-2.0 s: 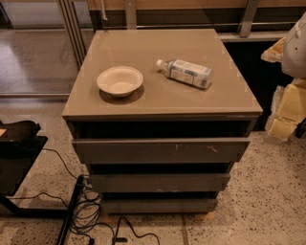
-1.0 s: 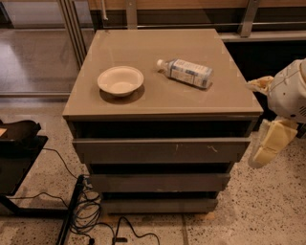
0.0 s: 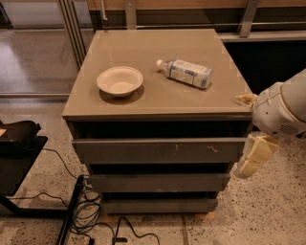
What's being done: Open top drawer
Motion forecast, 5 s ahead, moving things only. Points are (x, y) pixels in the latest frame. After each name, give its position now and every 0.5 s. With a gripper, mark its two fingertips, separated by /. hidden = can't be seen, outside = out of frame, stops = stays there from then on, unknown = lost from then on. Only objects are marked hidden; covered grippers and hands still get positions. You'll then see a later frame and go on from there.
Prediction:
robot gripper: (232, 100)/(238, 176) (229, 103)/(233, 177) (219, 115)/(222, 183) (212, 125)/(214, 188) (205, 128)/(207, 187) (200, 128)/(202, 185) (196, 125)/(198, 179) (198, 127)/(200, 181) (198, 131)/(199, 175) (197, 135)/(196, 166) (195, 138)/(194, 156)

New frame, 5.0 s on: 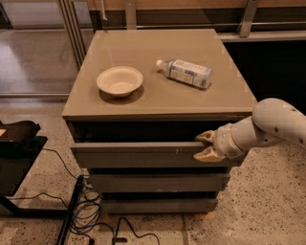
grey top drawer: (161, 145) (161, 148) (161, 149) (161, 149) (161, 149) (161, 149) (162, 150) (161, 152) (161, 155) stops
robot gripper: (195, 138)/(194, 156) (194, 144)/(194, 155) (193, 146)/(194, 156) (193, 147)/(193, 156) (193, 147)/(193, 156) (195, 146)/(195, 165) (201, 142)/(202, 190) (200, 148)/(199, 178) (200, 156)/(200, 168) (201, 158)/(201, 170) (201, 158)/(201, 170)

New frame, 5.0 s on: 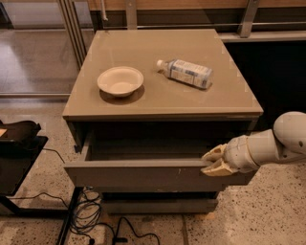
grey top drawer: (161, 156) (161, 156) (161, 156) (161, 156) (160, 158) (160, 161) stops
robot gripper: (201, 158)/(201, 170) (201, 158)/(200, 170) (199, 158)/(199, 169) (200, 158)/(200, 170) (201, 162)/(200, 173) (202, 166)/(201, 178) (203, 170)/(202, 182) (205, 170)/(204, 185) (206, 166)/(205, 190) (207, 164)/(206, 195) (207, 163)/(206, 197)

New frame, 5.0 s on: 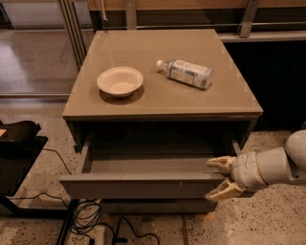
grey top drawer: (161, 163) (161, 165) (160, 169) (160, 171) (160, 173) (160, 173) (160, 173) (160, 173) (160, 175) (160, 178) (160, 179)
robot gripper: (207, 163)/(206, 197) (208, 172)/(207, 192) (209, 180)/(209, 196) (214, 187)/(213, 200) (214, 190)/(213, 203) (213, 188)/(214, 211) (212, 185)/(214, 219) (219, 179)/(221, 232) (223, 192)/(224, 221) (226, 200)/(226, 214) (228, 203)/(227, 217)

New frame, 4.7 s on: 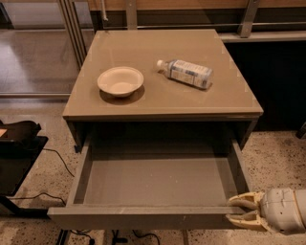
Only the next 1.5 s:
robot gripper: (227, 202)/(226, 216) (228, 204)/(227, 218) (228, 205)/(228, 218) (233, 186)/(241, 238)

